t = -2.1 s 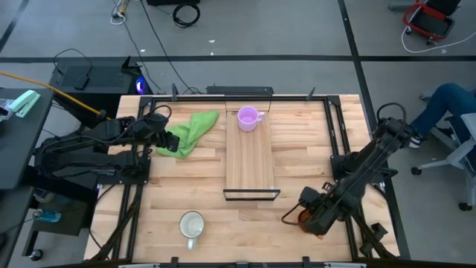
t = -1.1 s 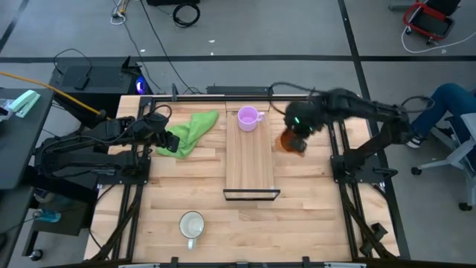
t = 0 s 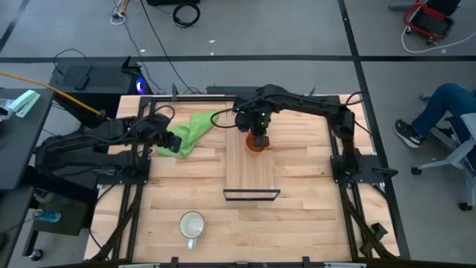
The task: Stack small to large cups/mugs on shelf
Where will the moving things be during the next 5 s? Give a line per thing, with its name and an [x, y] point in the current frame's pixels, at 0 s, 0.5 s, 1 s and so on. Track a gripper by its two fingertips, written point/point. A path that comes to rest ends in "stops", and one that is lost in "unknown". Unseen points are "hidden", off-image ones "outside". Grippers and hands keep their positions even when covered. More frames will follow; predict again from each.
orange mug: [257, 144] [252, 146] [251, 148] stops
robot's right gripper: [254, 134]/[254, 134] [248, 139]/[248, 138] [249, 140]/[248, 139] [249, 140]/[248, 139] [248, 141]/[248, 139] [247, 142]/[246, 139] [246, 141]/[246, 139] [245, 141]/[245, 139] [245, 138]/[244, 135] [250, 129]/[250, 127] [275, 139]/[275, 139]

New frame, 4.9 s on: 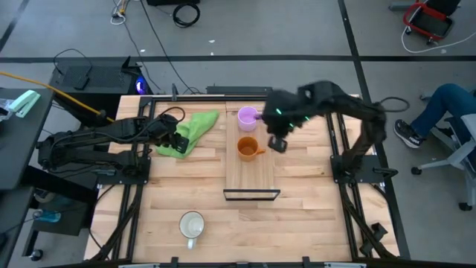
robot's right gripper: [269, 132]/[269, 132] [264, 163]/[264, 163] [264, 154]/[264, 154] [264, 153]/[264, 153] [268, 123]/[268, 123] [270, 108]/[270, 108] [264, 107]/[264, 107] [261, 111]/[261, 111] [261, 111]/[261, 111] [264, 104]/[264, 104] [282, 116]/[282, 115]

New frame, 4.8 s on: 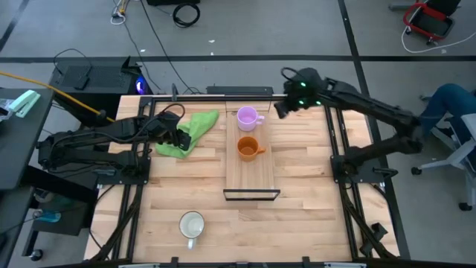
white mug: [192, 226] [192, 226] [192, 226] [192, 226] [192, 226] [192, 226] [192, 226] [192, 226] [193, 223] [195, 218] [200, 199]
robot's left gripper: [187, 134]/[188, 134] [187, 135]/[188, 135] [185, 174]/[185, 175] [186, 197]/[186, 198] [187, 203]/[187, 205] [192, 207]/[191, 212] [193, 209]/[192, 217] [195, 208]/[194, 215] [195, 210]/[195, 211] [195, 205]/[195, 205] [195, 190]/[195, 191]
robot's right gripper: [273, 105]/[274, 105] [291, 129]/[292, 129] [297, 149]/[297, 148] [301, 158]/[301, 157] [296, 159]/[296, 159] [294, 163]/[295, 163] stops

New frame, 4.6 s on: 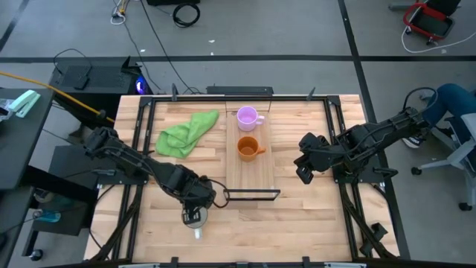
white mug: [195, 217] [201, 195] [208, 173] [217, 163] [229, 162] [240, 160] [244, 163] [247, 168] [250, 172] stops
robot's left gripper: [194, 202]/[194, 203] [195, 185]/[195, 186] [200, 158]/[200, 159] [207, 144]/[207, 145] [226, 149]/[227, 150] [231, 153]/[231, 154] [230, 156]/[231, 156] [234, 164]/[234, 164] [237, 168]/[238, 169] stops
robot's right gripper: [295, 163]/[295, 163] [295, 163]/[296, 162] [304, 160]/[304, 159] [312, 157]/[312, 157] [315, 160]/[316, 160] [317, 163]/[317, 163] [313, 157]/[313, 157] stops

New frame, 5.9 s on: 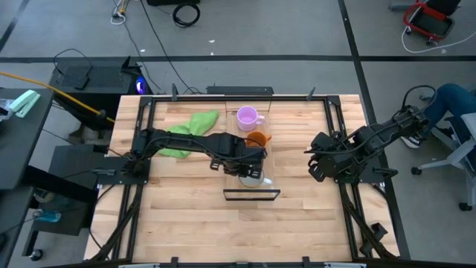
robot's left gripper: [238, 173]/[241, 173] [237, 169]/[240, 170] [217, 146]/[220, 148] [205, 115]/[206, 116] [210, 101]/[211, 101] [221, 110]/[221, 110] [223, 127]/[224, 127] [233, 143]/[233, 143] stops
robot's right gripper: [312, 158]/[312, 158] [313, 162]/[314, 162] [313, 162]/[313, 162] [304, 145]/[305, 144] [297, 126]/[298, 126] [289, 131]/[290, 131] [283, 132]/[283, 132] [277, 132]/[277, 132] [272, 135]/[272, 135] [270, 139]/[270, 139] [267, 142]/[267, 142]

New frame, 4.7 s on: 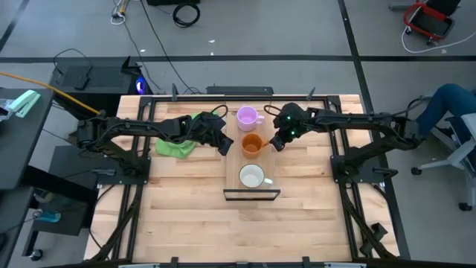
robot's left gripper: [233, 141]/[233, 141] [233, 140]/[233, 140] [232, 140]/[233, 141] [232, 139]/[233, 139] [232, 139]/[232, 139] [232, 140]/[232, 140] [231, 140]/[231, 140] [231, 140]/[231, 141] [231, 139]/[231, 140] [226, 121]/[226, 121] [212, 113]/[212, 113]
robot's right gripper: [269, 142]/[269, 142] [267, 142]/[267, 142] [267, 143]/[267, 143] [274, 140]/[274, 140] [284, 171]/[284, 171] [275, 185]/[275, 185] [272, 189]/[272, 189] [271, 185]/[271, 185] [272, 183]/[272, 183] [280, 171]/[280, 171] [288, 163]/[288, 163]

